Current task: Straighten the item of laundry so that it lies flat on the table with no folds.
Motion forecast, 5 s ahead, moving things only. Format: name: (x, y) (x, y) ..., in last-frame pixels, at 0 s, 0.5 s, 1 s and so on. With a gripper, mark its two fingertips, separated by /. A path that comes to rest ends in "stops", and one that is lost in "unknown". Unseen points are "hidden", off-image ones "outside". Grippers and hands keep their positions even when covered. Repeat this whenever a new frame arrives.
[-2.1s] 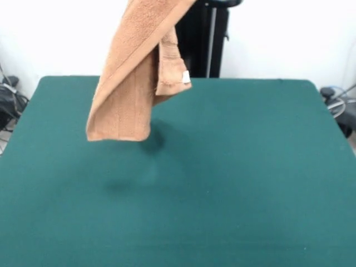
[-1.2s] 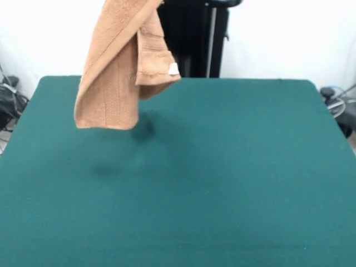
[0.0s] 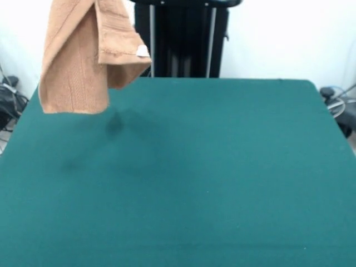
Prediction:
orange towel: (87, 53) (78, 47) (83, 48) (84, 47) (92, 46) (88, 45) (88, 45) (94, 51) (97, 53) (104, 56) (114, 58)

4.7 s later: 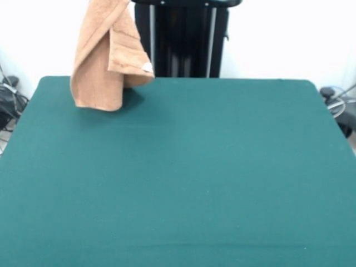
orange towel: (108, 57) (118, 59) (125, 60) (133, 61) (144, 62) (154, 65) (160, 70) (166, 76) (168, 81) (167, 84) (165, 89)
gripper: outside outside outside (147, 3)/(147, 3) (165, 8)/(165, 8) (177, 13)/(177, 13) (187, 25)/(187, 25) (198, 39)/(198, 39) (202, 50)/(202, 50) (204, 52)/(204, 52) (204, 59)/(204, 59)

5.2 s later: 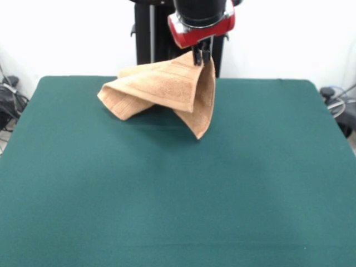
orange towel: (165, 91) (166, 92) (168, 95) (169, 98) (170, 101) (170, 102) (170, 102) (180, 114) stops
gripper: (204, 62)/(204, 62) (206, 65)/(206, 65) (204, 72)/(204, 72) (193, 85)/(193, 85) (190, 97)/(190, 97) (190, 98)/(190, 98) (200, 93)/(181, 101) (200, 91)/(179, 99) (198, 92)/(177, 100) (196, 91)/(174, 98) (169, 77)/(145, 83)

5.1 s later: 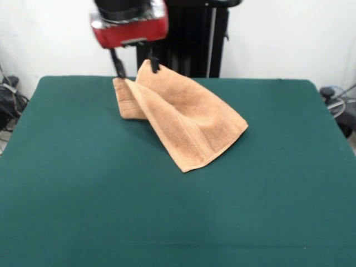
gripper: (151, 71)/(127, 76) (127, 44)/(104, 49) (148, 19)/(126, 25) (158, 11)/(137, 17) (156, 11)/(136, 17) (156, 12)/(136, 19) (163, 15)/(145, 22) (166, 15)/(148, 22) (159, 15)/(142, 21) (148, 23)/(131, 28) (135, 73)/(117, 77)

